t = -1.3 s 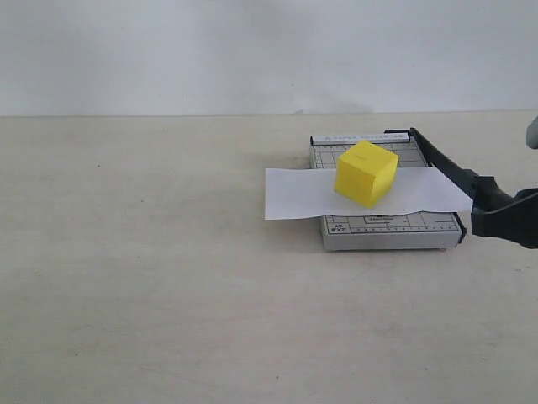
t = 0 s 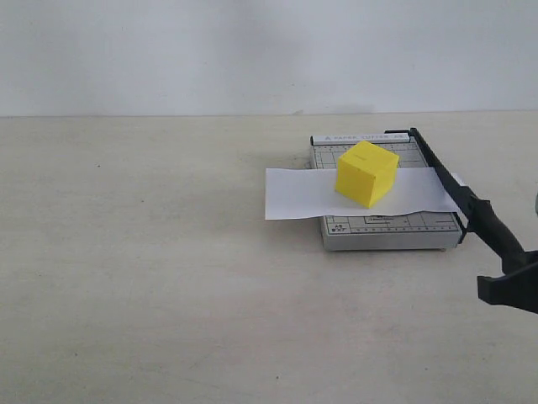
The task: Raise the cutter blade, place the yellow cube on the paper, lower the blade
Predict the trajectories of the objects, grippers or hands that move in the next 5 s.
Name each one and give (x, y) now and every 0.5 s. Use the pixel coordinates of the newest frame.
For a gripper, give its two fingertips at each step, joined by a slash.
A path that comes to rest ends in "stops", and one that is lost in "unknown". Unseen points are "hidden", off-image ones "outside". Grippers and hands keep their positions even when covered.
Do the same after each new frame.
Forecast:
robot's right gripper: outside outside outside (535, 260)/outside (517, 270)/outside (516, 236)/outside (526, 261)/outside (523, 267)/outside (519, 276)/(536, 277) (514, 260)/outside (529, 205)/outside

